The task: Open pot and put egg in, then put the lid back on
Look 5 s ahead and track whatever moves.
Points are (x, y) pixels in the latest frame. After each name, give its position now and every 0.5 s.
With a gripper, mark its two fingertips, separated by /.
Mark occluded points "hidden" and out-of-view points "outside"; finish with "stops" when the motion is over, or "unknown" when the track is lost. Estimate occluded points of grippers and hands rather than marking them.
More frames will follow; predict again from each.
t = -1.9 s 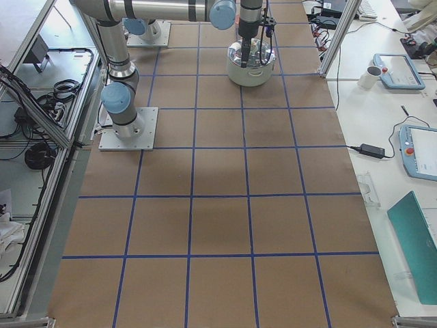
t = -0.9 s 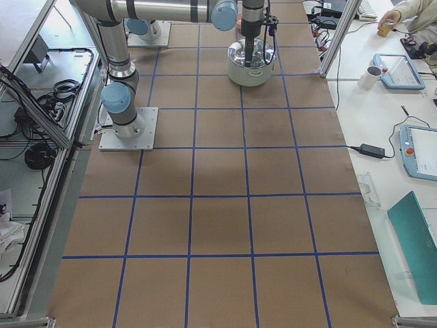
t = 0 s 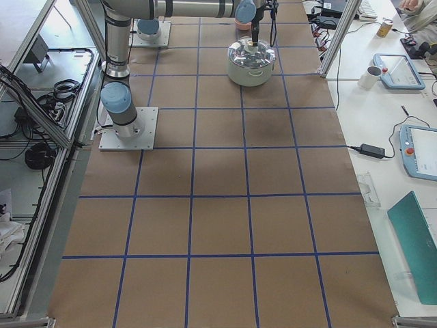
glass pot lid: (251, 53) (251, 53) (251, 53) (251, 51) (251, 51) (252, 57) (253, 64) (253, 70) stops
robot's left gripper: outside/(254, 3) (250, 9)/(253, 16) (248, 13)/(251, 21) (244, 13)/(246, 20) (243, 15)/(244, 23) (242, 16)/(244, 24) (242, 17)/(243, 25) (242, 19)/(243, 26) (242, 21)/(242, 27) (242, 23)/(242, 27) (245, 14)/(245, 17)
robot's right gripper: (256, 34)/(255, 46) (254, 35)/(253, 47) (253, 39)/(252, 50) (252, 42)/(252, 49) (251, 37)/(251, 43) (253, 41)/(254, 48) (256, 55)/(257, 63) (255, 58)/(255, 66) stops

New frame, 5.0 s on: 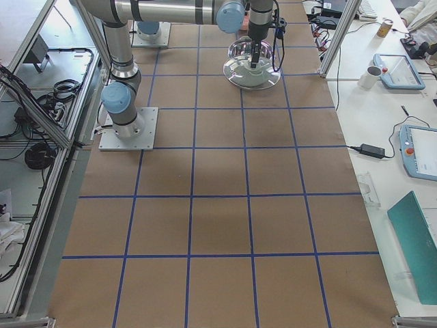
glass pot lid: (252, 72) (252, 72) (251, 72) (251, 72) (251, 72) (251, 72) (251, 72) (250, 72) (251, 68) (252, 58) (252, 54)
robot's left gripper: (245, 13)/(245, 16) (250, 9)/(251, 13) (255, 25)/(256, 29) (255, 51)/(256, 56) (253, 59)/(253, 64) (252, 59)/(253, 64) (252, 55)/(254, 64) (250, 49)/(252, 58) (235, 23)/(237, 32) (220, 4)/(222, 13) outside
robot's right gripper: (254, 60)/(253, 67) (253, 60)/(253, 67) (253, 61)/(253, 68) (252, 61)/(252, 69) (252, 61)/(252, 69) (252, 61)/(252, 69) (252, 61)/(252, 69) (252, 61)/(252, 69) (252, 59)/(252, 67) (253, 48)/(253, 55) (251, 39)/(251, 46)

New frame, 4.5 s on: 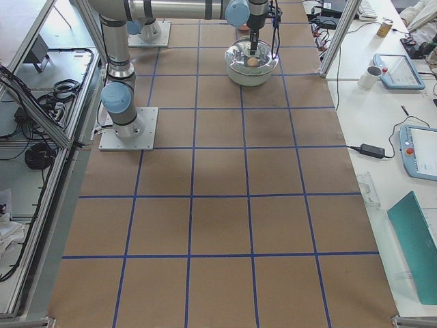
glass pot lid: (252, 57) (251, 54) (251, 51) (251, 49) (251, 50) stops
robot's left gripper: (220, 3)/(222, 12) outside outside outside outside stops
robot's right gripper: (253, 47)/(253, 55) (251, 39)/(251, 46) (251, 36)/(251, 43) (252, 39)/(251, 45) (251, 40)/(251, 47) (251, 41)/(251, 48) (251, 41)/(251, 48) (251, 42)/(251, 48) (252, 41)/(252, 48) (252, 42)/(252, 49) (252, 35)/(252, 47)

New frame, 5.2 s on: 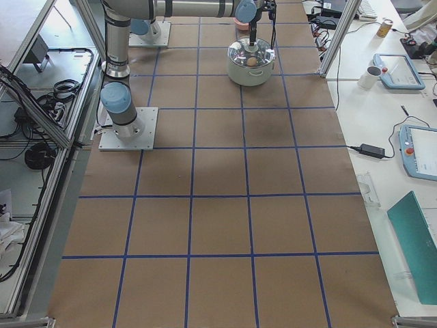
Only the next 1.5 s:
robot's right gripper: (252, 33)/(252, 46) (249, 36)/(251, 49) (242, 41)/(244, 53) (242, 42)/(243, 54)

